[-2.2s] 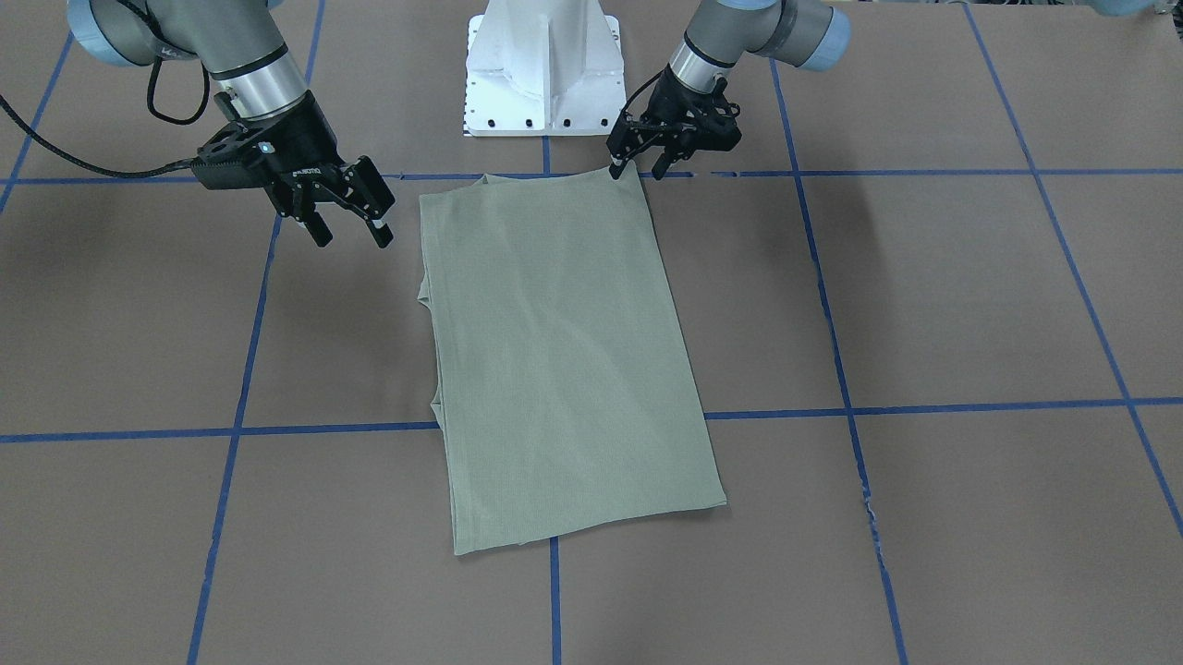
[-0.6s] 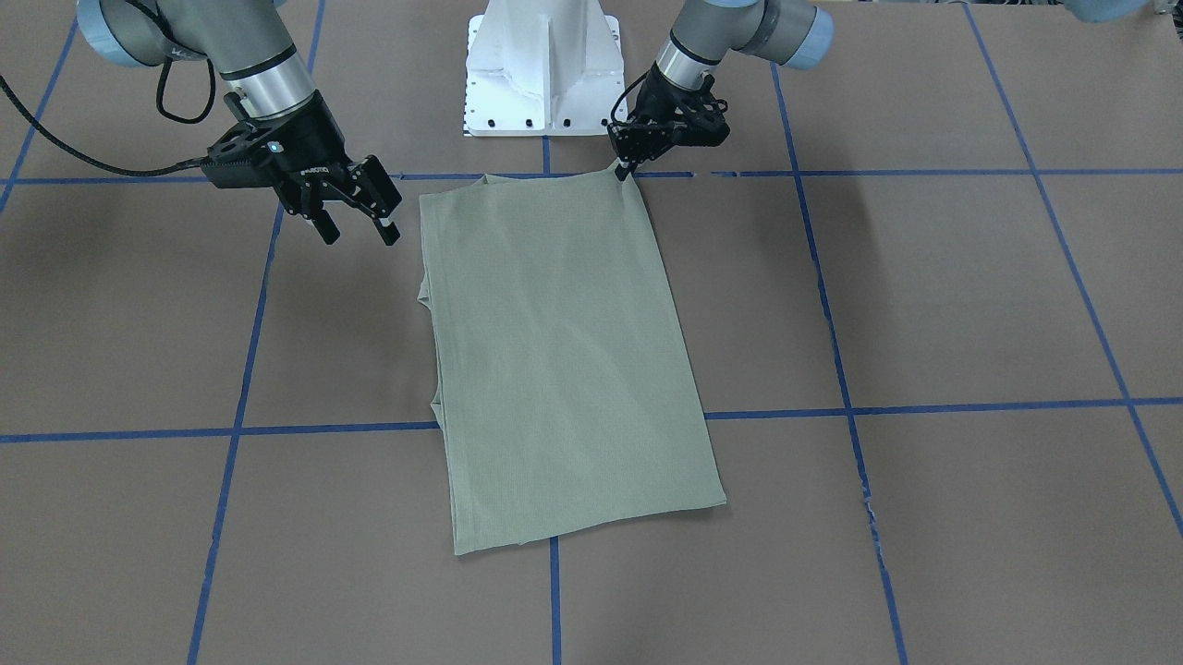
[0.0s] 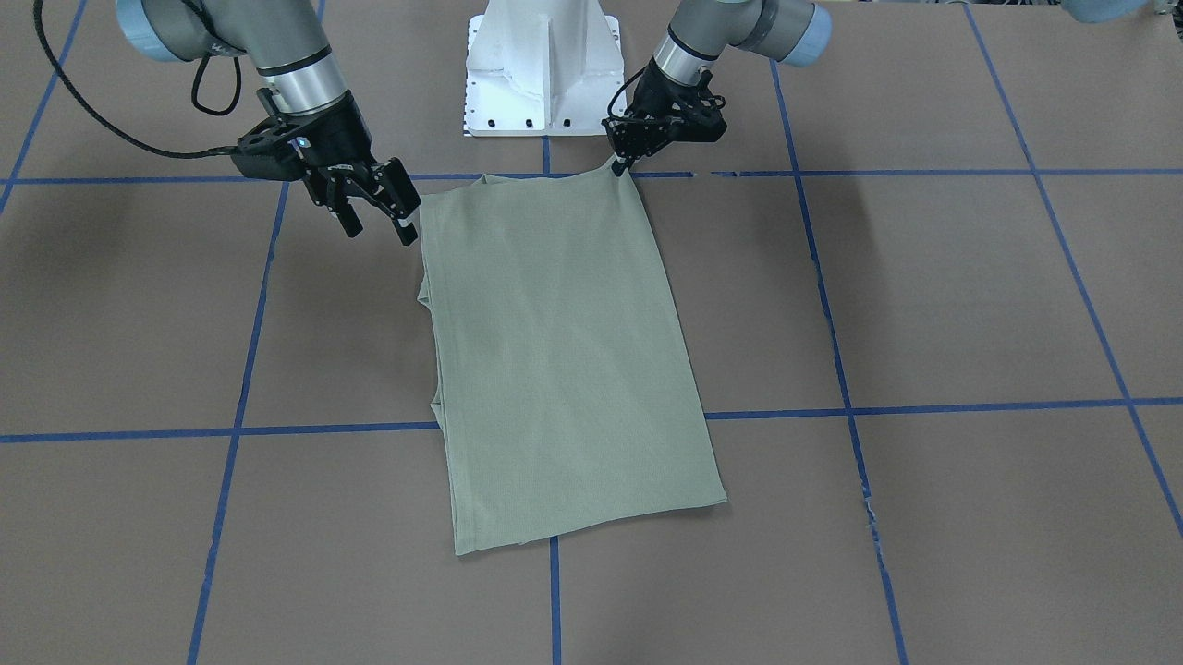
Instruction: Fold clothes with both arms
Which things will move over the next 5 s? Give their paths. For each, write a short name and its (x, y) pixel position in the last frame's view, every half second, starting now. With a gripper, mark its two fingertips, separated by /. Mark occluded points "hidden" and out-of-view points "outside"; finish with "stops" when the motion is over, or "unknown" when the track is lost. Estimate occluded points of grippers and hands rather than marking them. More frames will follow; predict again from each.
sage green garment: (562, 358) (562, 358) (562, 358) (562, 358) (562, 358) (562, 359) (562, 360) (552, 315) (541, 265) (535, 247) (536, 278)
robot's left gripper: (615, 172)/(614, 172) (613, 172)/(613, 172) (612, 170)/(611, 170) (613, 170)/(612, 170) (613, 170)/(612, 170) (613, 171)/(612, 171) (613, 170)/(612, 170) (608, 157)/(607, 156) (617, 76)/(616, 76) (609, 103)/(607, 103) (621, 210)/(620, 209)
robot's right gripper: (450, 237)/(404, 224) (489, 230)/(451, 215) (496, 219)/(458, 205) (491, 219)/(452, 204) (483, 222)/(440, 206) (481, 225)/(442, 211) (473, 224)/(461, 219) (467, 201)/(465, 201) (439, 113)/(437, 112) (446, 146)/(444, 145) (451, 225)/(448, 224)

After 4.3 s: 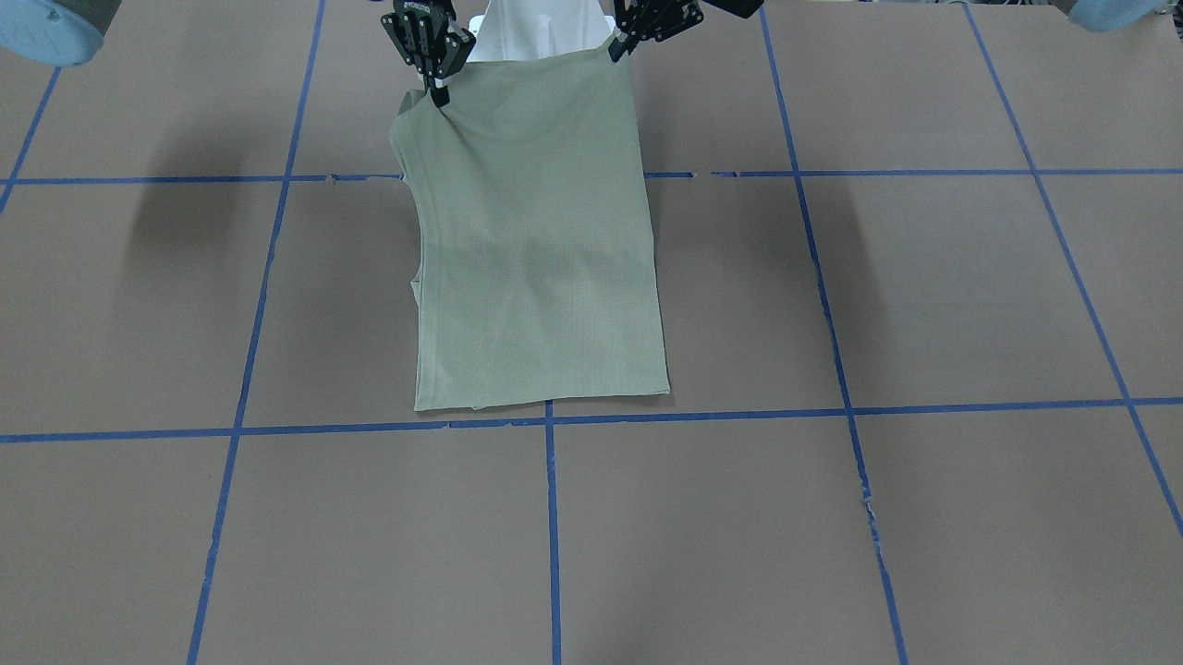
sage green garment: (534, 235) (536, 266) (537, 297) (538, 313) stops
robot's left gripper: (616, 62)/(615, 61) (616, 177)/(614, 177) (635, 241)/(634, 241) (633, 274)/(631, 274) (636, 291)/(634, 291) (638, 294)/(636, 294) (669, 306)/(633, 300) (708, 314)/(642, 298) stops
robot's right gripper: (441, 109)/(439, 108) (450, 205)/(447, 204) (449, 239)/(447, 238) (466, 268)/(464, 267) (464, 305)/(461, 304) (459, 317)/(456, 316) (481, 334)/(441, 319) (513, 290)/(451, 273) (522, 254)/(462, 241) (517, 289)/(456, 274) (497, 351)/(434, 331)

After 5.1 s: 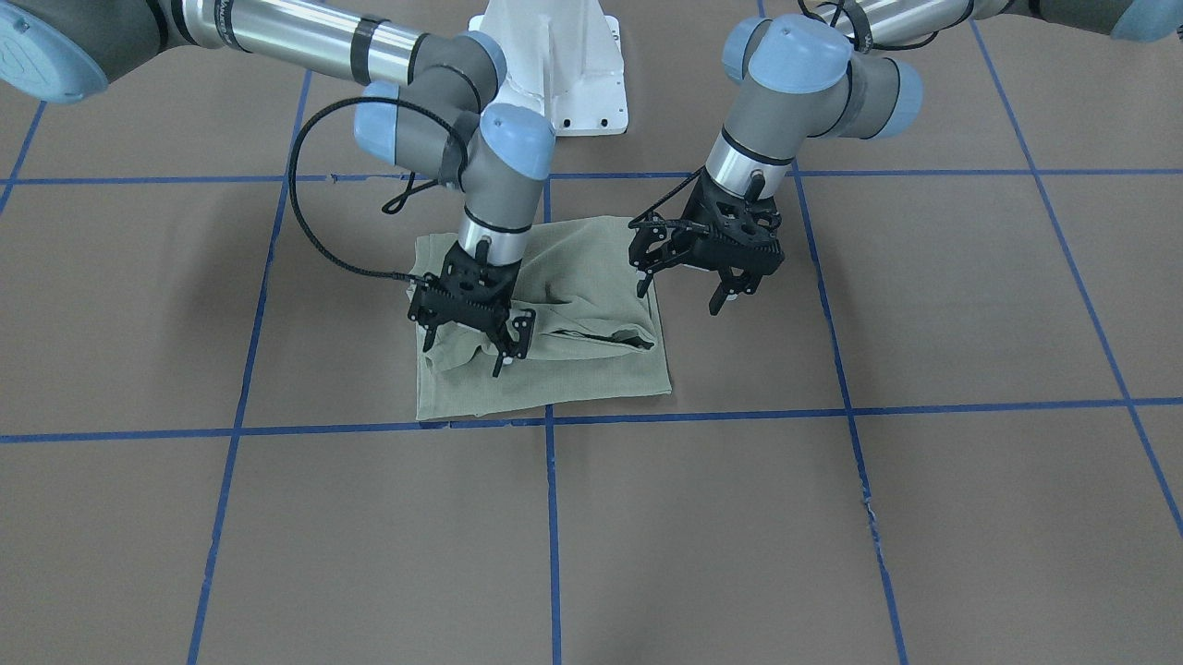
robot's right gripper: (493, 382)/(430, 360) (507, 435)/(438, 412) (501, 371)/(438, 343) (487, 351)/(444, 330) (469, 349)/(436, 329) (464, 349)/(434, 328) (460, 347)/(437, 332) (439, 356)/(438, 356) (445, 387)/(442, 385) (489, 402)/(436, 373) (500, 341)/(440, 311)

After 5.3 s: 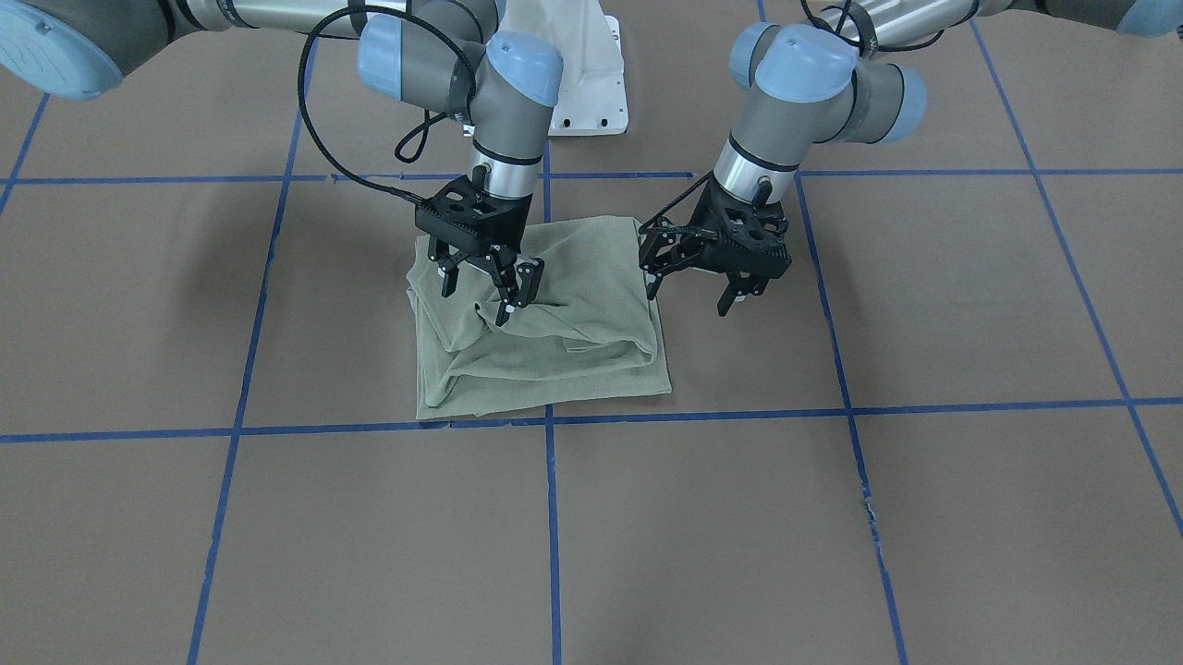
robot's left gripper: (718, 312)/(653, 297) (720, 312)/(655, 297) (720, 312)/(655, 297) (720, 311)/(654, 296) (716, 315)/(651, 300) (699, 329)/(636, 319) (662, 341)/(608, 337) (652, 346)/(604, 343) (645, 348)/(605, 346) (627, 352)/(623, 352) (638, 360)/(636, 360)
robot's right gripper: (501, 325)/(449, 297) (486, 317)/(468, 307) (461, 335)/(460, 335) (470, 382)/(448, 369) (491, 387)/(429, 360) (411, 356)/(335, 340) (388, 350)/(311, 336) stops

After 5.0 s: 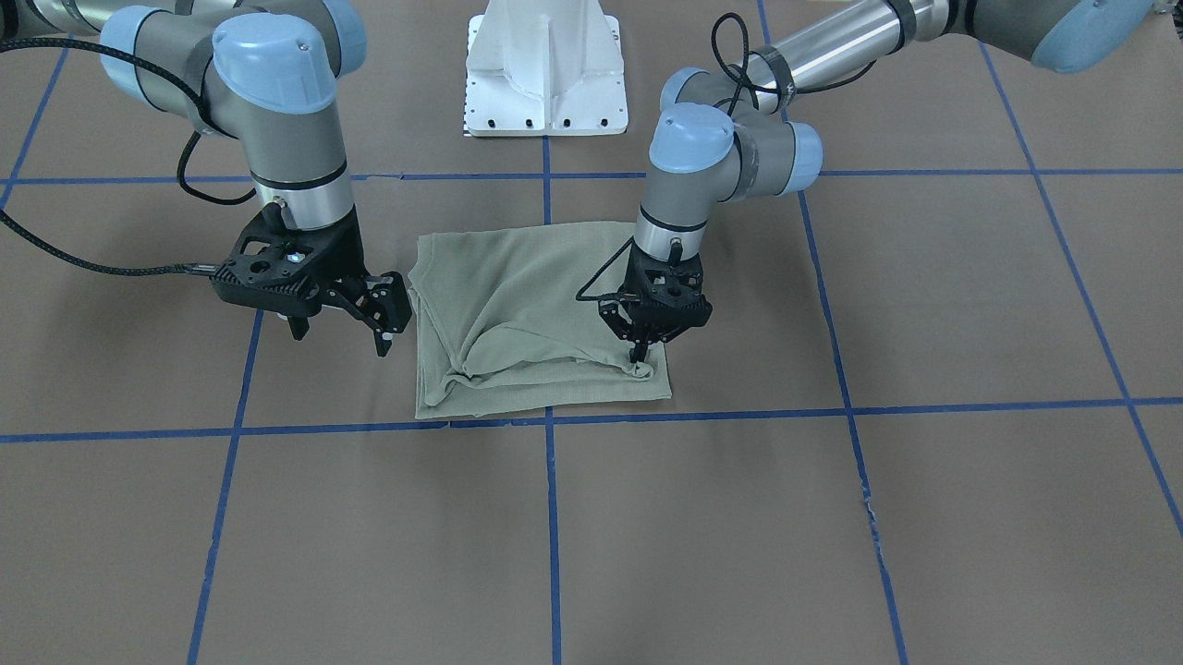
robot's left gripper: (638, 359)/(636, 359) (657, 370)/(656, 370) (670, 372)/(668, 372) (725, 357)/(691, 351) (899, 317)/(823, 296) (1113, 268)/(1032, 246) outside/(1153, 205) outside/(1144, 176) outside/(1149, 174) outside/(1152, 160) outside/(1167, 143)
robot's right gripper: (383, 352)/(306, 337) (384, 352)/(308, 337) (385, 352)/(309, 338) (349, 358)/(266, 351) (136, 373)/(37, 389) outside outside outside stops

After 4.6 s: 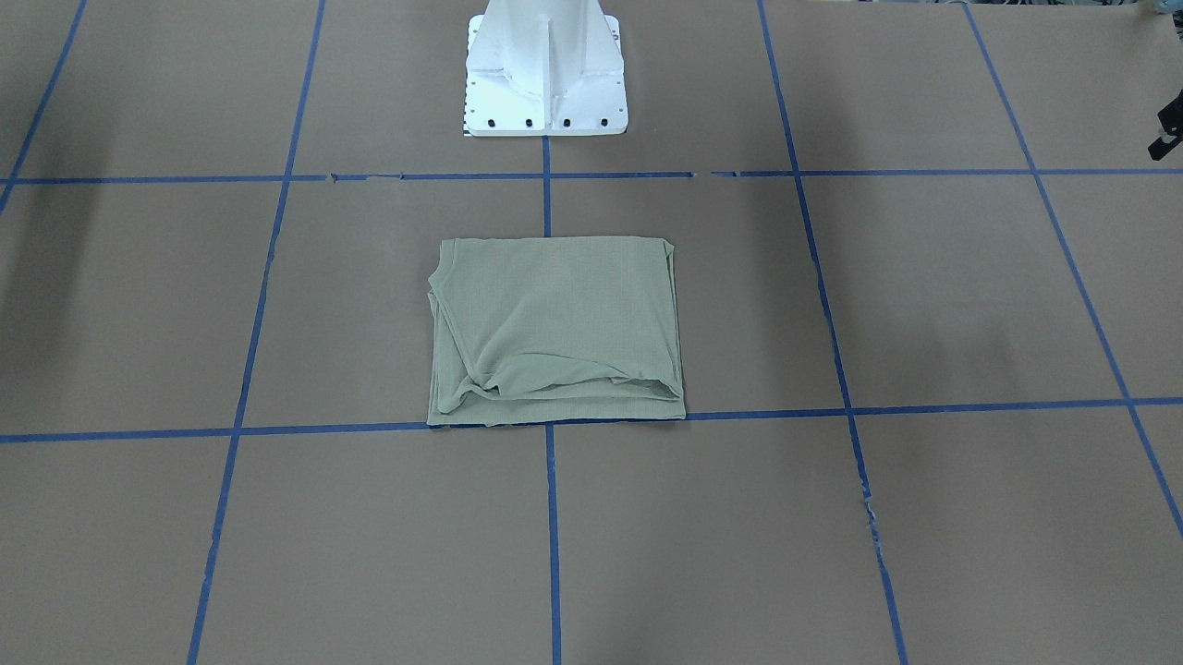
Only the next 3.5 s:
robot's left gripper: outside/(1154, 158) outside/(1168, 142) stops

